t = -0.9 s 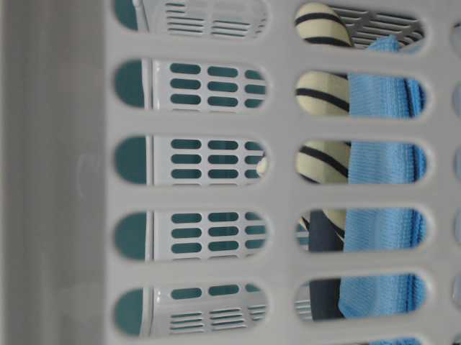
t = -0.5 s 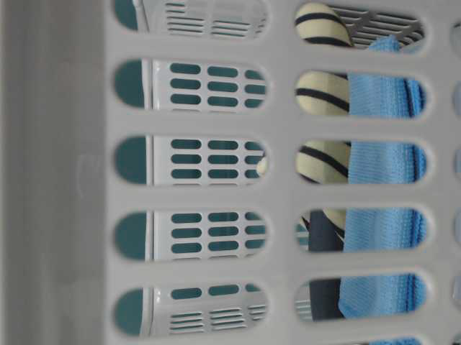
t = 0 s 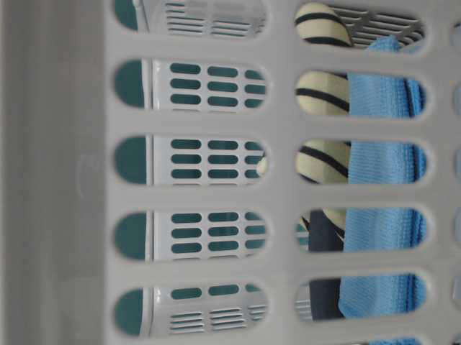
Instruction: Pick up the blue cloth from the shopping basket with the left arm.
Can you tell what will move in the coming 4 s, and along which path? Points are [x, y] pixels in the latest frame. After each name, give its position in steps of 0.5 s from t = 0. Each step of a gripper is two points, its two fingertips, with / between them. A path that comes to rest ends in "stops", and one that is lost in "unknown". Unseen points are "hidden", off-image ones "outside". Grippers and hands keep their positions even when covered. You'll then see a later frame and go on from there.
blue cloth: [385, 198] [385, 198] [385, 198] [388, 202] [393, 208] hidden hidden hidden hidden
gripper: outside outside outside [341, 183]/[338, 203] [431, 174]/[426, 193] outside outside outside outside

